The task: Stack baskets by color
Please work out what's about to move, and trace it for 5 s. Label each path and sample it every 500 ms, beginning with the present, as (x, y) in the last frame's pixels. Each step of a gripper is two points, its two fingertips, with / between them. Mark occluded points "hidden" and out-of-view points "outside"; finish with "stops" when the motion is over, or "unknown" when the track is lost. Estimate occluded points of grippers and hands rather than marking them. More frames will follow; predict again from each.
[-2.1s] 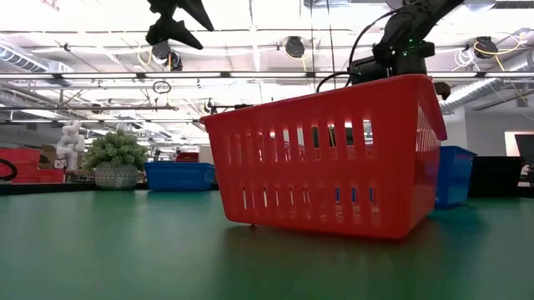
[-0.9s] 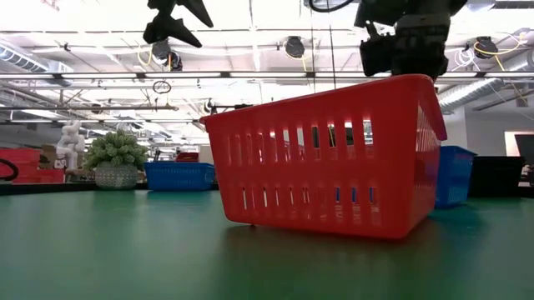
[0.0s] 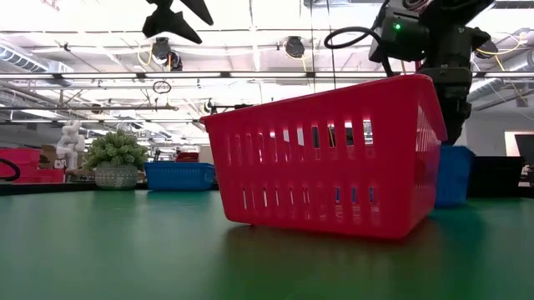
blue plastic basket: (409, 178) (356, 126) (304, 75) (277, 70) (269, 77) (271, 84) (279, 72) (287, 55) (290, 47) (288, 48) (274, 51)
robot's left gripper: (202, 43)/(213, 25) (203, 41)/(214, 22) (232, 10)/outside (252, 43)/(249, 30) (258, 62)/(255, 55) (253, 73)/(252, 72) (246, 63)/(246, 62) (258, 44)/(258, 44) (261, 41)/(263, 39) (275, 33)/(283, 25) (277, 48)/(280, 46)
robot's right gripper: (427, 167)/(427, 169) (395, 134)/(395, 134) (328, 80)/(328, 81) (298, 83)/(298, 83) (294, 81)/(294, 81) (289, 77)/(289, 78) (299, 31)/(304, 42) (316, 46)/(325, 53) (319, 49)/(320, 49) (318, 49)/(318, 49) (315, 57)/(315, 57)

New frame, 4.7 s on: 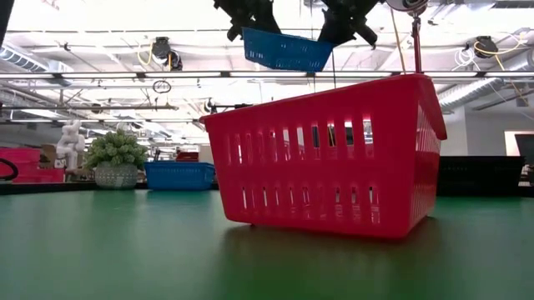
blue plastic basket: (287, 50) (265, 51) (243, 52) (209, 63) (187, 80) (182, 101) (181, 122) (181, 141) (182, 150) (183, 154) (184, 158)
robot's left gripper: (277, 46)/(284, 40) (275, 52)/(275, 52) (261, 49)/(261, 49) (225, 56)/(225, 56) (202, 73)/(202, 73) (195, 96)/(195, 96) (200, 120)/(199, 120) (200, 142)/(199, 142) (196, 145)/(196, 145) (197, 153)/(197, 153) (200, 152)/(200, 152)
robot's right gripper: (316, 54)/(316, 54) (312, 55)/(313, 56) (304, 22)/(311, 33) outside/(323, 12) (319, 9)/(325, 24) (315, 1)/(320, 17) (315, 1)/(320, 17) (315, 1)/(320, 18) (314, 2)/(320, 17) stops

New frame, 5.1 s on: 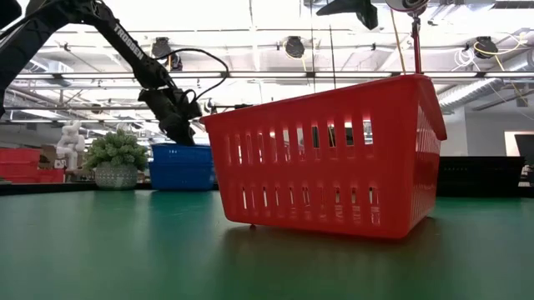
blue plastic basket: (184, 158) (182, 170) stops
red plastic basket: (329, 158) (329, 158) (329, 158) (329, 158) (329, 158) (329, 158) (329, 158) (329, 158) (325, 159) (305, 163) (304, 129)
robot's left gripper: (199, 152)/(199, 152) (197, 159)/(195, 159) (205, 144)/(201, 144) (213, 92)/(213, 90) (223, 37)/(223, 31) outside (249, 16)/outside (254, 108)/(277, 80) (280, 153)/(302, 138) (295, 154)/(296, 154) (300, 108)/(301, 108)
robot's right gripper: outside/(317, 14) outside/(317, 14) outside/(317, 14) outside/(319, 15) outside outside outside outside outside outside outside

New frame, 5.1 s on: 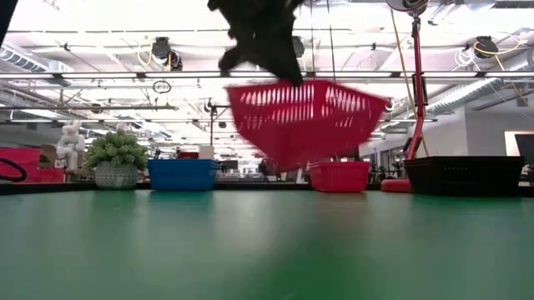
red plastic basket: (305, 122) (303, 70) (303, 26) (308, 17) (311, 16) (315, 23) (321, 43) (332, 70) (333, 95) (333, 113) (334, 124)
robot's left gripper: (300, 87)/(300, 86) (280, 24)/(281, 23) (283, 7)/(283, 7) (283, 4)/(284, 3) outside outside (275, 9)/outside (217, 47)/(227, 40) (221, 52)/(229, 47) stops
robot's right gripper: outside outside outside outside (337, 5)/(348, 15) (340, 18)/(341, 19) (340, 36)/(341, 37) (351, 64)/(351, 64) (349, 86)/(349, 86) (347, 108)/(347, 108) (356, 117)/(356, 117)

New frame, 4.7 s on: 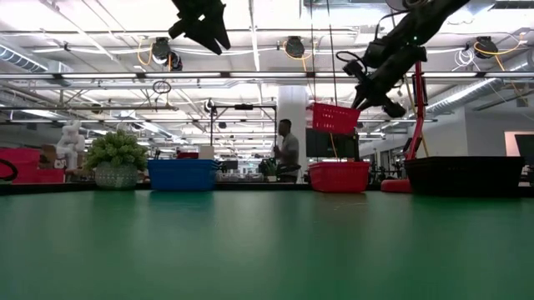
red plastic basket: (334, 118) (335, 128) (336, 138) (336, 147) (336, 153) (335, 159) (336, 166) (336, 172) stops
robot's left gripper: (222, 53)/(230, 48) (223, 53)/(231, 48) (223, 53)/(231, 48) (223, 53)/(231, 48) (225, 51)/(232, 46) (224, 51)/(232, 46) (224, 51)/(232, 46) (224, 51)/(232, 47) (224, 52)/(232, 47) (218, 56)/(223, 52) (229, 10)/(229, 9)
robot's right gripper: (350, 113)/(350, 113) (356, 120)/(357, 120) (355, 132)/(355, 133) (354, 139)/(354, 139) (355, 143)/(355, 143) (350, 144)/(351, 144) (351, 144)/(352, 145) (348, 142)/(356, 147) (343, 120)/(350, 126) (334, 65)/(335, 66) outside

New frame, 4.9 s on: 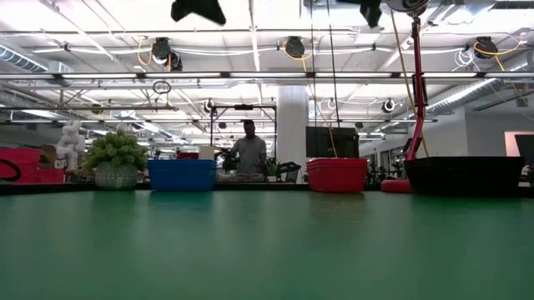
robot's left gripper: (225, 26)/(225, 25) outside outside (182, 6)/(182, 5) (157, 34)/(157, 34) (140, 64)/(140, 64) (136, 82)/(136, 82) (137, 81)/(137, 81) (136, 83)/(136, 83) (136, 83)/(136, 83) (129, 54)/(129, 54)
robot's right gripper: (336, 2)/(336, 2) outside outside outside (408, 45)/(408, 45) (415, 58)/(415, 58) (421, 52)/(421, 52) (423, 58)/(423, 58) (417, 83)/(417, 83) (416, 76)/(416, 76) (416, 75)/(416, 75)

